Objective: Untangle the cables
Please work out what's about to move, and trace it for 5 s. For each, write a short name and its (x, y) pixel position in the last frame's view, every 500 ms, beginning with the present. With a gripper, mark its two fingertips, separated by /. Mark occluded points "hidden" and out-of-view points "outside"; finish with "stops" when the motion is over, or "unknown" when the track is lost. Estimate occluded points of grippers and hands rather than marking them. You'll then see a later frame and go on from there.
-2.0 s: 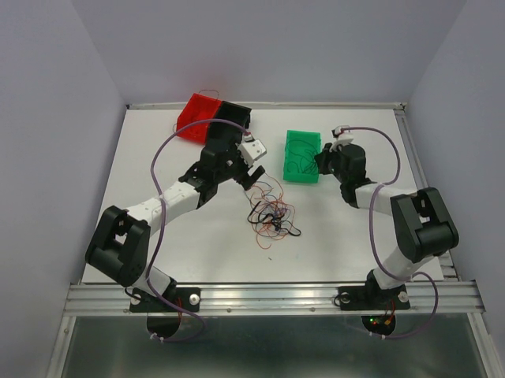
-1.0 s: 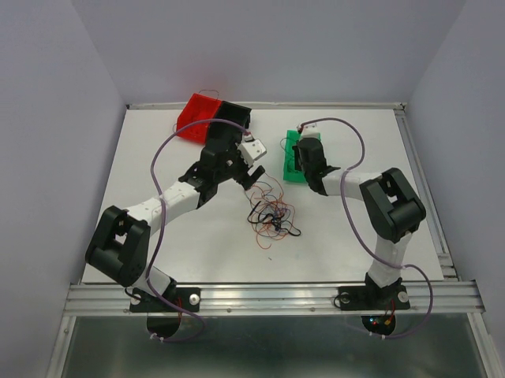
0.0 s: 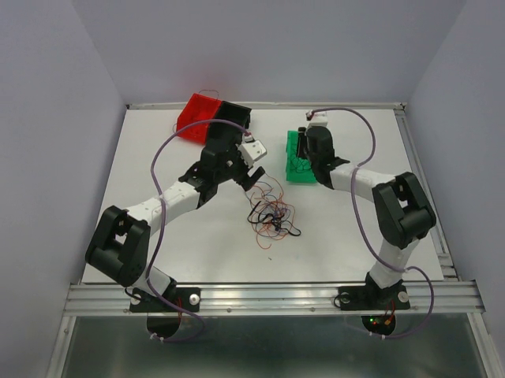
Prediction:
thick black cable: (273, 220) (273, 220) (273, 220) (273, 220) (274, 220) (273, 206) (250, 152) (216, 103) (213, 95) (210, 87) (206, 82)
robot's left gripper: (247, 154)/(262, 175) (273, 182)/(277, 207) (282, 211)/(279, 229) (274, 214)/(273, 224) (272, 227)/(272, 227) (271, 199)/(271, 199) (251, 133)/(251, 133) (187, 55)/(187, 55) (180, 34)/(180, 34) (187, 37)/(187, 37) (184, 60)/(184, 60)
robot's right gripper: (299, 142)/(306, 142) (303, 150)/(319, 149) (314, 157)/(331, 156) (313, 161)/(330, 160) (314, 161)/(330, 160) (310, 171)/(322, 169) (281, 192)/(290, 178) (273, 200)/(280, 186) (272, 197)/(279, 183) (273, 194)/(280, 179) (273, 192)/(281, 177)

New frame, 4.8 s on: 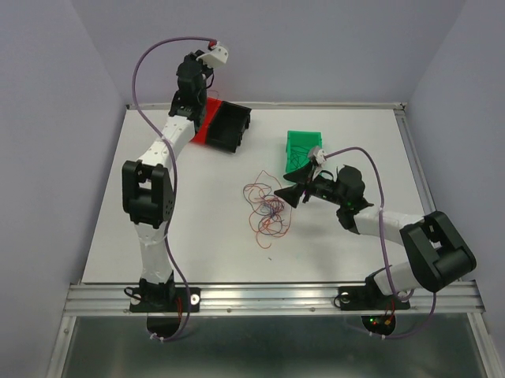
thick black cable: (208, 83) (202, 81) (202, 79) (201, 77) hidden hidden hidden hidden (196, 122) stops
robot's left gripper: (187, 57)/(187, 57) (182, 55)/(182, 55) (179, 46)/(179, 46) (186, 49)/(186, 49) (191, 89)/(191, 89) (198, 116)/(198, 116) (193, 110)/(199, 113) (188, 110)/(203, 119) (261, 158)/(270, 174) (263, 177)/(271, 195) (276, 184)/(283, 207)
robot's right gripper: (273, 192)/(281, 177) (273, 192)/(281, 177) (273, 192)/(281, 177) (273, 192)/(281, 177) (273, 191)/(282, 177) (272, 194)/(281, 180) (272, 194)/(281, 181) (272, 188)/(283, 178) (278, 195)/(291, 183) (288, 185)/(307, 178) (292, 181)/(311, 176)

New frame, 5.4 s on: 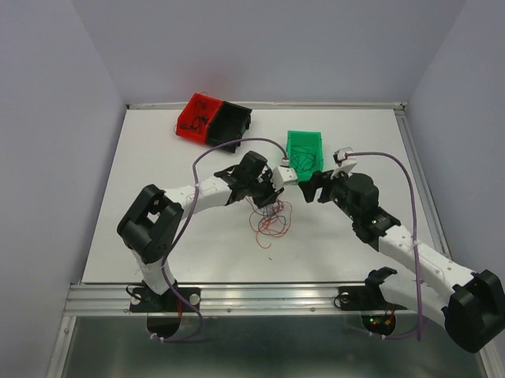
long thin blue cable: (267, 206) (267, 190) (266, 171) (255, 156) (221, 151) (126, 153) (131, 177) (209, 183) (250, 185) (256, 185) (264, 192)
thin orange-red cable: (268, 217) (267, 208) (265, 198) (271, 186) (279, 179) hidden (144, 246) (185, 244) (212, 242) (218, 240) (242, 234)
thin orange-red cable: (268, 205) (267, 199) (266, 191) (270, 180) (277, 175) hidden (152, 235) (200, 237) (230, 238) (237, 238) (256, 231)
thin orange-red cable: (271, 213) (270, 204) (268, 194) (272, 183) (279, 177) hidden (151, 236) (199, 237) (230, 238) (237, 237) (257, 231)
blue and white twisted wire: (271, 209) (269, 197) (267, 183) (269, 174) (275, 171) hidden (152, 226) (200, 229) (233, 231) (242, 229) (261, 222)
robot's left gripper: (274, 200)/(275, 202) (273, 182)/(273, 182) (274, 139)/(274, 139) (247, 101)/(247, 101) (144, 78)/(144, 78) (36, 89)/(36, 89) (121, 79)/(121, 79) (213, 92)/(213, 92) (276, 129)/(276, 129) (274, 130)/(274, 130) (252, 109)/(252, 109)
robot's right gripper: (299, 181)/(318, 176) (285, 195)/(300, 182) (268, 207)/(272, 197) (269, 192)/(269, 192) (282, 172)/(282, 172) (306, 175)/(308, 174) (274, 201)/(285, 184) (252, 222)/(254, 197) (236, 223)/(239, 203) (234, 206)/(234, 206) (245, 200)/(245, 200)

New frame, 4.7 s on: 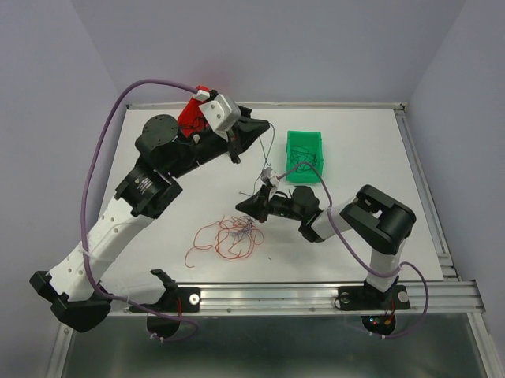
long thin blue cable: (256, 183) (270, 197) (298, 202) (308, 193) (311, 191) (314, 192) (317, 194) (322, 196) (328, 191) (321, 186) (287, 188)
thin orange-red cable: (219, 240) (256, 230) (279, 228) (292, 218) (298, 215) (302, 216) (306, 217) (303, 217) (274, 217) (235, 195) (203, 182)
thin orange-red cable: (238, 237) (268, 227) (286, 224) (299, 214) (302, 212) (306, 213) (311, 213) (306, 212) (272, 208) (233, 188) (204, 172)
thin orange-red cable: (238, 236) (269, 227) (287, 224) (299, 214) (302, 212) (306, 213) (310, 213) (305, 212) (272, 207) (232, 187) (204, 170)
blue and white twisted wire: (244, 228) (272, 219) (290, 214) (298, 208) (299, 206) (301, 208) (303, 209) (298, 207) (267, 197) (229, 177) (204, 163)
robot's left gripper: (269, 123)/(269, 123) (250, 133)/(264, 145) (245, 166)/(257, 188) (263, 201)/(265, 232) (274, 203)/(279, 226) (287, 209)/(288, 216) (289, 209)/(292, 221) (295, 216)/(295, 218) (281, 220)/(281, 220) (199, 173)/(199, 173) (182, 158)/(182, 158)
robot's right gripper: (235, 206)/(235, 206) (257, 192)/(257, 192) (281, 168)/(281, 168) (296, 155)/(296, 155) (302, 153)/(302, 153) (309, 150)/(309, 150) (309, 150)/(309, 150) (312, 147)/(312, 147) (365, 142)/(365, 142) (417, 162)/(417, 162) (344, 145)/(344, 145)

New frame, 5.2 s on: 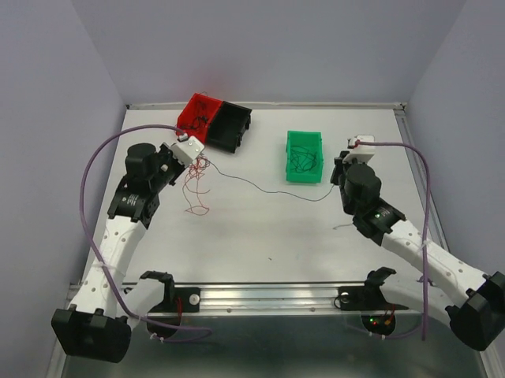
long thin blue cable: (272, 191) (264, 183) (276, 195) (285, 194) (291, 189) (307, 182) (303, 187) (298, 191) (298, 191) (298, 191) (293, 192)
thin orange-red cable: (196, 187) (211, 190) (217, 204) (227, 203) (225, 191) (208, 175) (220, 186) (233, 196) (232, 196) (236, 194) (224, 176)
thin orange-red cable: (197, 172) (208, 177) (219, 191) (228, 191) (233, 179) (251, 174) stops
thin orange-red cable: (197, 171) (208, 175) (219, 189) (228, 189) (224, 177) (207, 170) (221, 179) (235, 189) (236, 186) (239, 181) (253, 169)
blue and white twisted wire: (200, 162) (211, 167) (222, 182) (230, 181) (225, 168) (212, 163) (225, 173) (239, 183) (239, 179) (239, 173) (270, 155)
robot's left gripper: (179, 157)/(179, 157) (193, 160)/(193, 160) (206, 173)/(206, 173) (215, 179)/(215, 179) (197, 167)/(197, 167) (195, 163)/(195, 163) (218, 176)/(218, 176) (225, 179)/(225, 179) (226, 180)/(226, 180) (229, 185)/(229, 185) (218, 179)/(218, 179)
robot's right gripper: (337, 157)/(337, 157) (275, 191)/(290, 174) (249, 216)/(251, 190) (240, 200)/(243, 186) (276, 155)/(276, 155) (323, 161)/(336, 160) (270, 191)/(283, 176) (251, 205)/(256, 187) (241, 200)/(247, 183) (243, 179)/(243, 178) (266, 159)/(266, 159)

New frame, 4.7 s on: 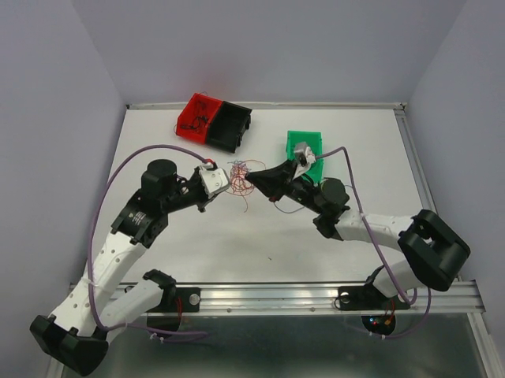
long thin blue cable: (298, 191) (289, 193) (287, 193) (286, 194) (283, 194) stops
thin orange-red cable: (239, 187) (215, 169) (176, 150) (216, 169) (209, 202) (203, 228) (203, 228) (203, 228) (207, 231) (214, 184) (220, 124)
thin orange-red cable: (240, 178) (262, 163) (308, 164) (298, 177) (288, 184) (282, 188) (287, 186) (288, 185) (292, 187) (292, 189) (289, 192)
blue and white twisted wire: (238, 166) (290, 147) (313, 152) (300, 159) (289, 166) (282, 170) (288, 167) (288, 166) (294, 166) (298, 163) (301, 161)
robot's left gripper: (229, 186)/(229, 186) (188, 162)/(188, 162) (163, 152)/(163, 152) (203, 171)/(203, 171) (219, 186)/(219, 186) (211, 170)/(222, 193) (218, 212)/(216, 238) (220, 217)/(218, 242) (218, 224)/(218, 224) (220, 130)/(220, 130) (219, 79)/(219, 79)
robot's right gripper: (245, 174)/(245, 174) (297, 153)/(297, 153) (322, 154)/(322, 154) (301, 165)/(301, 165) (292, 176)/(292, 176) (290, 174)/(290, 174) (296, 171)/(296, 171) (295, 170)/(295, 170) (302, 171)/(302, 171) (304, 169)/(304, 169) (307, 167)/(307, 167)

